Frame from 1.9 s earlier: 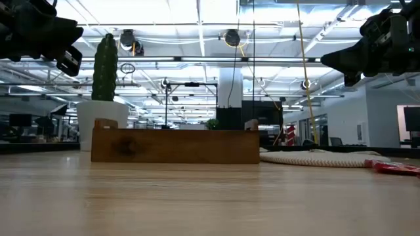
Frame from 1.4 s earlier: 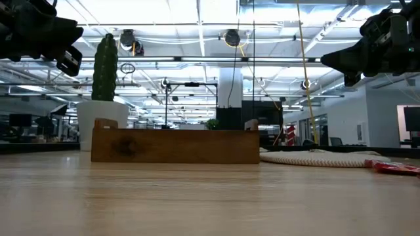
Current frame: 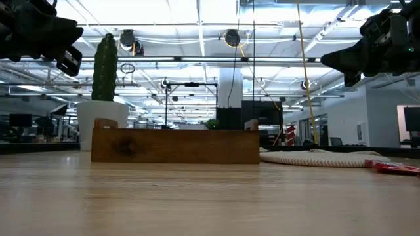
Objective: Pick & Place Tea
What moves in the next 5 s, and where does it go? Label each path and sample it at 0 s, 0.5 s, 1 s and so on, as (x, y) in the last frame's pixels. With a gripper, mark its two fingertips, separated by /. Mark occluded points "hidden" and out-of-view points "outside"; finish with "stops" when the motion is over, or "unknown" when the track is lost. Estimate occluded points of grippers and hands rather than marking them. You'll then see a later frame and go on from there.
robot's right gripper: (320, 73)/(320, 73) (320, 74)/(320, 74) (319, 70)/(319, 70) (319, 61)/(319, 61) (327, 53)/(327, 53) (357, 55)/(344, 83) outside outside outside outside outside

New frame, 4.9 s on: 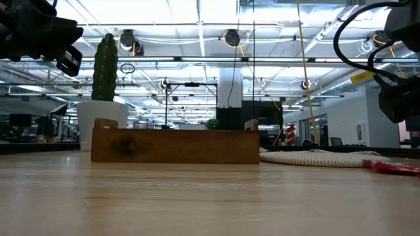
red tea packet: hidden hidden (416, 130) (353, 84) (288, 49) (253, 63) (219, 89) (221, 103) (221, 117) (219, 120) (221, 117)
robot's right gripper: outside outside outside (355, 91)/(355, 91) (294, 51)/(294, 51) (246, 74)/(246, 74) (227, 100)/(227, 100) (230, 113)/(230, 113) (230, 117)/(233, 117) (230, 117)/(235, 116) (234, 116)/(237, 113)

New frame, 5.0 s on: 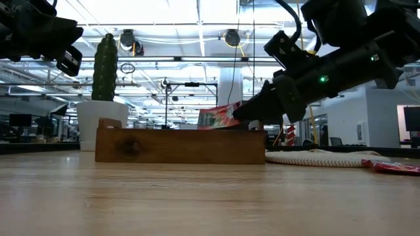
wooden box: (180, 144) (184, 144) (184, 144) (184, 144) (187, 144) (191, 144) (197, 145) (198, 144) (198, 144) (200, 144) (207, 145)
red tea packet: (221, 117) (222, 125) hidden hidden hidden hidden hidden hidden hidden hidden hidden
white woven rope mat: (324, 158) (324, 158) (324, 158) (324, 158) (328, 158) (333, 158) (337, 158) (341, 158) (341, 158) (342, 158) (347, 158)
robot's right gripper: (234, 116)/(237, 113) (238, 122)/(241, 115) (240, 101)/(242, 94) (248, 93)/(241, 93) (230, 125)/(230, 125) (243, 144)/(243, 144) (250, 152)/(250, 152) (242, 150)/(242, 150) (232, 135)/(232, 135) (235, 145)/(235, 145) (252, 156)/(252, 156)

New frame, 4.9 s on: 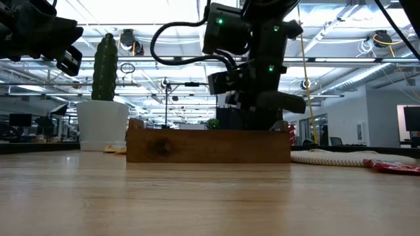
robot's right gripper: (251, 152)/(251, 152) (245, 156)/(245, 156) (233, 136)/(233, 136) (232, 122)/(232, 122) (238, 101)/(238, 101) (259, 136)/(259, 136) (261, 152)/(261, 152) (251, 149)/(251, 149) (240, 130)/(240, 130) (245, 137)/(245, 137) (256, 153)/(256, 153)

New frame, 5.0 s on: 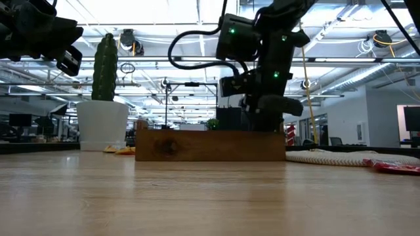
red tea packet: (394, 168) (394, 168) (394, 168) (394, 168) (394, 168) (394, 168) (394, 168) (394, 168) (394, 168) (394, 168) (381, 167)
white woven rope mat: (351, 158) (350, 158) (350, 158) (350, 158) (350, 158) (350, 158) (350, 158) (350, 158) (350, 158) (350, 158) (340, 157)
robot's right gripper: (256, 153)/(256, 153) (248, 148)/(248, 148) (240, 135)/(240, 135) (238, 133)/(238, 133) (245, 89)/(245, 89) (373, 74)/(358, 83) outside outside outside outside outside

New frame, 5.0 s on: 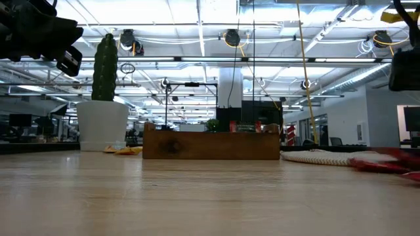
red tea packet: (407, 157) (371, 157) (371, 157) (371, 157) (371, 157) (375, 158) (380, 159) (384, 160) (388, 162) (392, 163) (336, 163)
robot's right gripper: outside (352, 121)/(352, 134) (349, 97)/(348, 115) (353, 105)/(362, 107) (339, 143)/(362, 142) (355, 171)/(382, 172) (350, 152)/(364, 156) (363, 151)/(378, 155) (373, 176)/(407, 183) (384, 180)/(396, 182) (313, 163)/(313, 163)

